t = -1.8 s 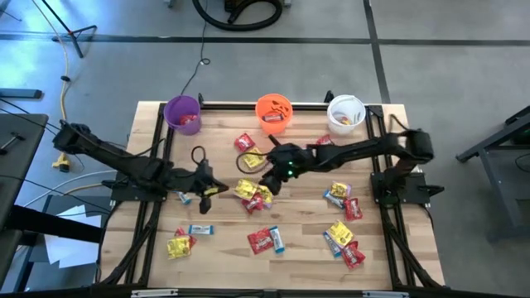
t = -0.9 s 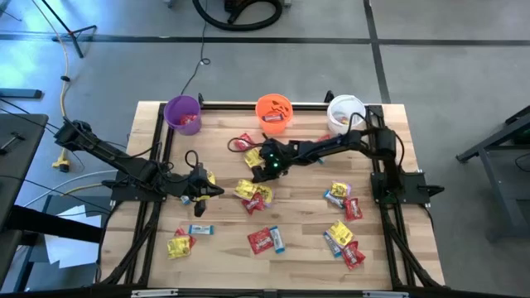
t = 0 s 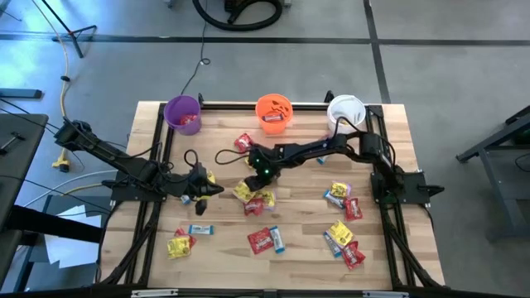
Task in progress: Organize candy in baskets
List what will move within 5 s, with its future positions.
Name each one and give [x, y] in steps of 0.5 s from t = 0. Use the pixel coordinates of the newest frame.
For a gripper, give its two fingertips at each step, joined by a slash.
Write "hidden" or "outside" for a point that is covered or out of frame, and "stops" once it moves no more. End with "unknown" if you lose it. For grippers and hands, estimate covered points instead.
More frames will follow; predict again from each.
yellow candy packet: [244, 190] [252, 163] [269, 132] [320, 100] [339, 107] [346, 112] [344, 112] [342, 113] [344, 116] stops
robot's left gripper: [224, 190]/[224, 190] [224, 186]/[224, 186] [230, 171]/[230, 171] [232, 151]/[232, 151] [232, 145]/[232, 145] [231, 144]/[231, 144] [231, 144]/[231, 144] [230, 145]/[230, 145] [229, 149]/[229, 149] [226, 147]/[226, 147] [229, 156]/[229, 156]
robot's right gripper: [251, 191]/[253, 190] [248, 184]/[248, 184] [266, 130]/[266, 130] [321, 103]/[321, 103] [347, 112]/[347, 112] [351, 115]/[351, 115] [351, 112]/[351, 112] [346, 113]/[346, 113] [348, 112]/[355, 111] [331, 103]/[333, 102] [298, 129]/[298, 129]

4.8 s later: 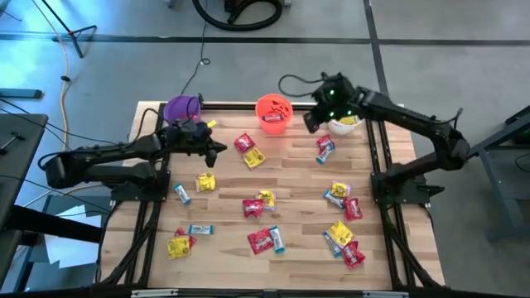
yellow and purple candy packet: [340, 190] [340, 190] [340, 190] [340, 190] [340, 190] hidden hidden hidden [342, 113] [344, 117] hidden
robot's left gripper: [227, 148]/[227, 148] [229, 162]/[229, 162] [229, 156]/[229, 156] [229, 156]/[229, 156] [229, 156]/[229, 156] [229, 156]/[229, 156] [231, 154]/[231, 154] [231, 154]/[231, 154] [231, 154]/[231, 154] [231, 153]/[231, 153] [231, 144]/[231, 144]
robot's right gripper: [303, 117]/[303, 117] [314, 159]/[314, 159] [338, 194]/[341, 187] [335, 193]/[337, 183] [335, 193]/[336, 190] [320, 176]/[320, 176] [330, 104]/[330, 104] [341, 109]/[341, 109] [340, 117]/[341, 117] [339, 112]/[348, 109] [330, 149]/[331, 149]

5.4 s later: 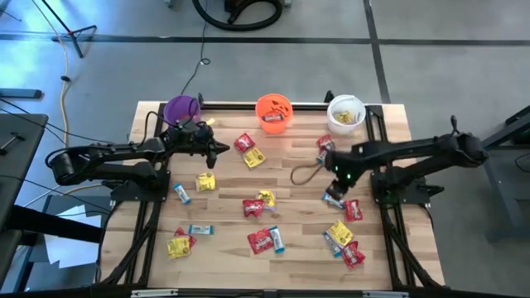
blue candy bar: [334, 200] [334, 200] [332, 198] [330, 190] [301, 131] [281, 99] [276, 107] [274, 116] stops
robot's right gripper: [334, 193]/[336, 190] [332, 203]/[338, 194] [333, 202]/[335, 196] [325, 193]/[325, 192] [296, 133]/[297, 132] [281, 103]/[281, 102] [276, 111]/[276, 110] [274, 111]/[275, 111] [265, 109]/[270, 105] [262, 126]/[262, 125] [263, 176]/[263, 176]

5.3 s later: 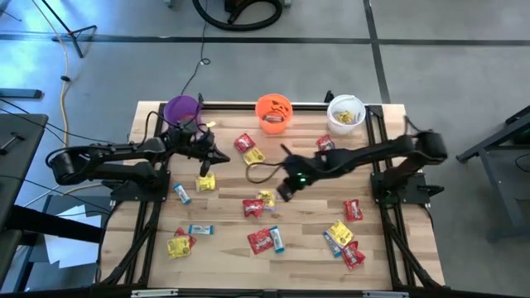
red candy packet: [253, 208] [253, 208] [253, 208] [253, 208] [255, 208] [254, 201] [244, 175] [230, 145] [201, 102] [192, 106] [188, 111]
robot's left gripper: [230, 160]/[230, 160] [230, 179]/[230, 180] [230, 193]/[231, 198] [240, 196]/[242, 202] [244, 197]/[246, 205] [252, 205]/[252, 210] [243, 192]/[243, 192] [228, 142]/[228, 142] [198, 107]/[198, 107] [186, 113]/[186, 113] [179, 113]/[180, 113]
robot's right gripper: [280, 187]/[280, 187] [308, 179]/[308, 179] [318, 174]/[318, 174] [321, 174]/[321, 174] [323, 175]/[323, 175] [326, 175]/[326, 175] [325, 169]/[325, 169] [320, 156]/[320, 156] [323, 148]/[323, 148] stops

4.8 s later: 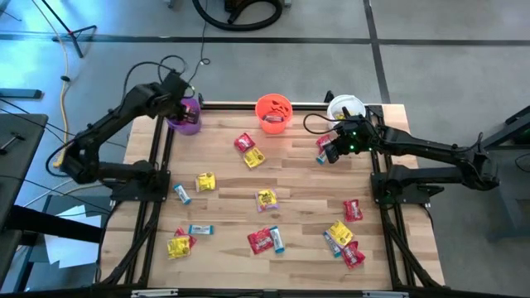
red candy packet: [187, 108] [189, 115] [185, 119] [185, 121] [186, 120] hidden [188, 119] stops
blue candy bar: [200, 229] [200, 229] [200, 229] [200, 229] [200, 229] [200, 229] [200, 229] hidden hidden hidden [181, 226]
robot's left gripper: [181, 114]/[181, 114] [180, 114]/[181, 114] [180, 120]/[180, 120] [186, 118]/[187, 119] [186, 113]/[190, 115] [200, 119]/[205, 124] [201, 180]/[202, 184] [211, 215]/[211, 226] [212, 227]/[211, 239] [205, 231]/[205, 234] [204, 215]/[204, 216]

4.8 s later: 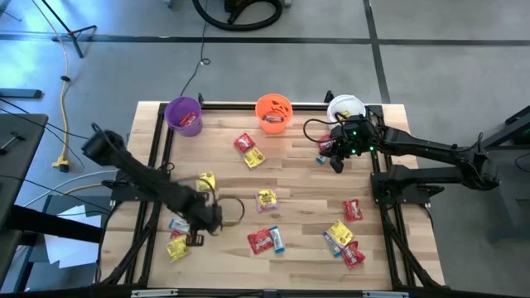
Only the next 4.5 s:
blue candy bar: [181, 226] [181, 227] [181, 227] hidden hidden hidden hidden [267, 98] [270, 105] [274, 107]
robot's left gripper: [205, 225]/[205, 225] [188, 222]/[187, 227] [187, 221]/[184, 231] [180, 222]/[177, 232] [181, 227]/[180, 228] [212, 194]/[212, 194] [256, 117]/[256, 117] [267, 94]/[267, 94] [265, 106]/[265, 106] [272, 109]/[272, 109]
robot's right gripper: [320, 153]/[320, 153] [320, 153]/[320, 153] [320, 153]/[320, 153] [320, 151]/[320, 151] [320, 151]/[320, 151] [320, 151]/[320, 151] [320, 149]/[320, 149] [319, 145]/[319, 145] stops

